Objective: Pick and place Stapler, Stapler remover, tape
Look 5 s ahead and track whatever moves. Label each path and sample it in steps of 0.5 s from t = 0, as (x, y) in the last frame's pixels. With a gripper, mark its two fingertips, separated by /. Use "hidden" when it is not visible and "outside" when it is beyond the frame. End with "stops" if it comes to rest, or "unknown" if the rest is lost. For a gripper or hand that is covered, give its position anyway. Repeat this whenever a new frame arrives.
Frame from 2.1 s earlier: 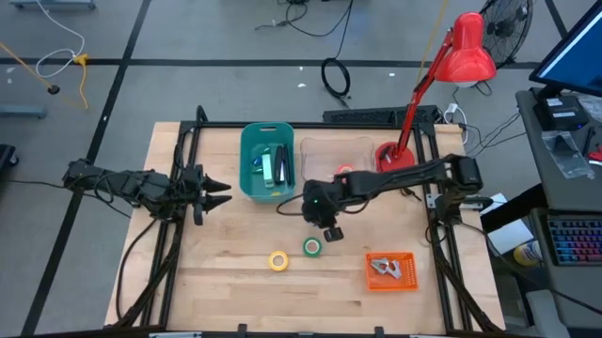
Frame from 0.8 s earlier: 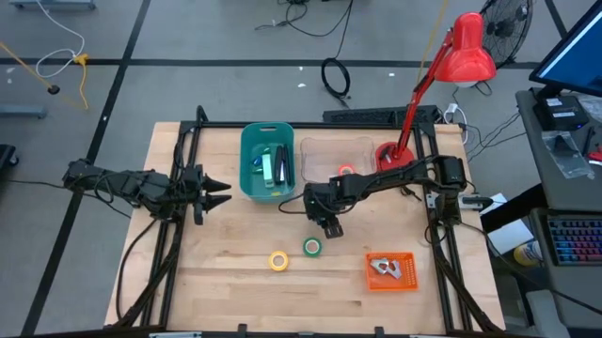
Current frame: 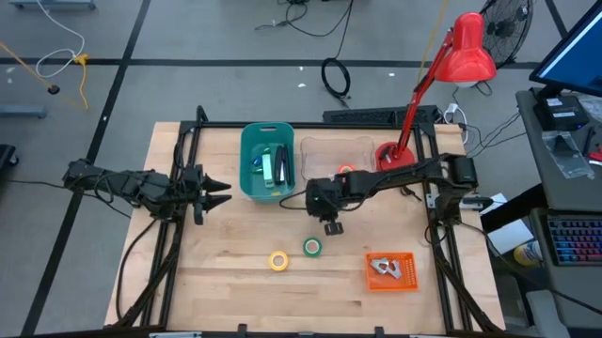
blue tape roll: hidden (310, 173) (320, 151) (327, 138) (335, 151) hidden (337, 160) (333, 163) (330, 167) (328, 168) (328, 177)
robot's right gripper: (317, 215)/(317, 214) (308, 187)/(308, 185) (319, 139)/(320, 137) (322, 145)/(323, 143) (333, 161)/(334, 160) (340, 165)/(341, 164) (332, 165)/(333, 164) (330, 172)/(330, 170) (327, 173)/(328, 171) (326, 175)/(327, 171) (325, 171)/(327, 165)

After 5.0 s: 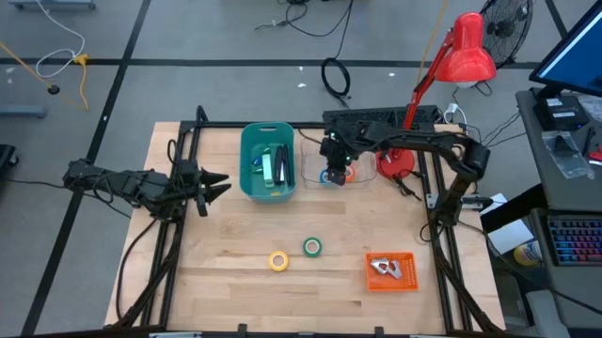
yellow tape roll: (278, 261) (278, 261) (278, 261) (278, 261) (278, 261) hidden hidden (278, 261) (282, 265) (283, 265) (301, 246)
robot's left gripper: (229, 177)/(231, 185) (229, 175)/(231, 183) (236, 180)/(236, 189) (252, 213)/(253, 223) (269, 229)/(273, 238) (280, 245)/(285, 254) (282, 244)/(282, 256) (282, 246)/(281, 258) (283, 247)/(282, 258) (281, 253)/(281, 261) (290, 247)/(290, 250)
robot's right gripper: (325, 171)/(327, 165) (334, 157)/(334, 156) (353, 165)/(353, 165) (365, 176)/(365, 176) (366, 181)/(366, 181) (367, 187)/(367, 187) stops

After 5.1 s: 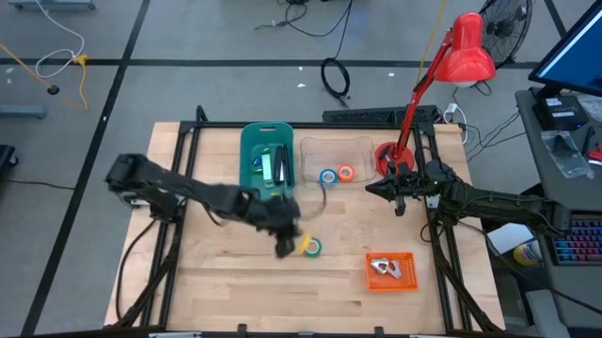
yellow tape roll: (305, 242) (323, 168) (337, 145) (331, 147) hidden (328, 161) stops
robot's left gripper: (300, 234)/(300, 236) (318, 158)/(319, 160) (333, 134)/(334, 136) (328, 145)/(329, 147) (323, 154)/(323, 156) (322, 153)/(322, 155) (325, 150)/(325, 156) (326, 149)/(326, 157) (335, 129)/(338, 141) (308, 150)/(312, 162) (274, 178)/(277, 190)
robot's right gripper: (366, 188)/(366, 188) (366, 188)/(366, 188) (365, 189)/(365, 189) (365, 188)/(365, 188) (364, 188)/(364, 188) (364, 188)/(364, 188) (364, 188)/(364, 188) (364, 188)/(364, 188) (365, 184)/(365, 184) (366, 198)/(366, 198) (347, 215)/(347, 215)

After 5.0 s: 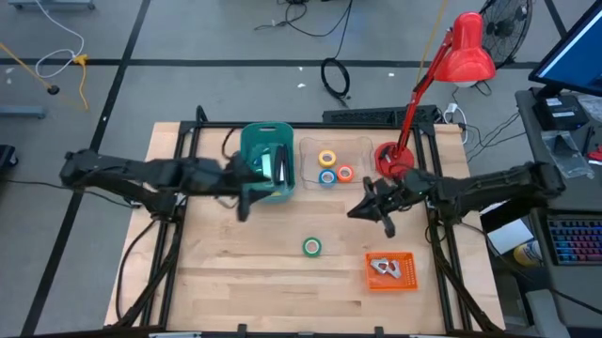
green tape roll: (312, 247) (312, 247) (312, 247) (312, 247) (312, 247) (312, 247) (313, 248) (314, 245) (312, 187) (332, 145) (340, 162)
robot's left gripper: (274, 178)/(277, 190) (242, 193)/(241, 205) (227, 198)/(225, 210) (222, 197)/(220, 209) (222, 196)/(221, 207) (222, 196)/(221, 207) (222, 195)/(221, 207) (222, 195)/(221, 207) (222, 195)/(221, 207) (222, 195)/(221, 207) (222, 189)/(222, 200)
robot's right gripper: (347, 215)/(347, 215) (321, 232)/(321, 232) (315, 241)/(315, 241) (314, 242)/(316, 237) (315, 242)/(317, 237) (312, 241)/(314, 236) (314, 245)/(316, 240) (314, 239)/(315, 238) (313, 182)/(314, 181) (332, 139)/(333, 137) (340, 159)/(340, 157)

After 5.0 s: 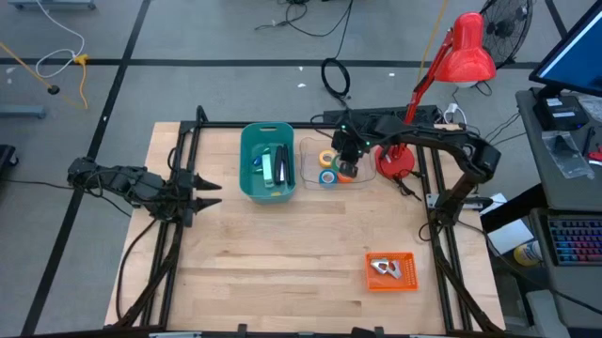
robot's left gripper: (222, 189)/(222, 200) (222, 188)/(222, 200) (222, 188)/(222, 200) (222, 188)/(222, 200) (222, 188)/(222, 200) (224, 196)/(222, 209) (218, 193)/(215, 205) (228, 202)/(225, 214) stops
robot's right gripper: (340, 159)/(340, 157) (342, 164)/(342, 162) (344, 157)/(345, 153) (341, 154)/(342, 147) (345, 141)/(348, 134) (357, 181)/(358, 175) (375, 180)/(375, 174) (378, 183)/(378, 177) (376, 182)/(377, 177) (376, 178)/(378, 174) (378, 173)/(379, 168)

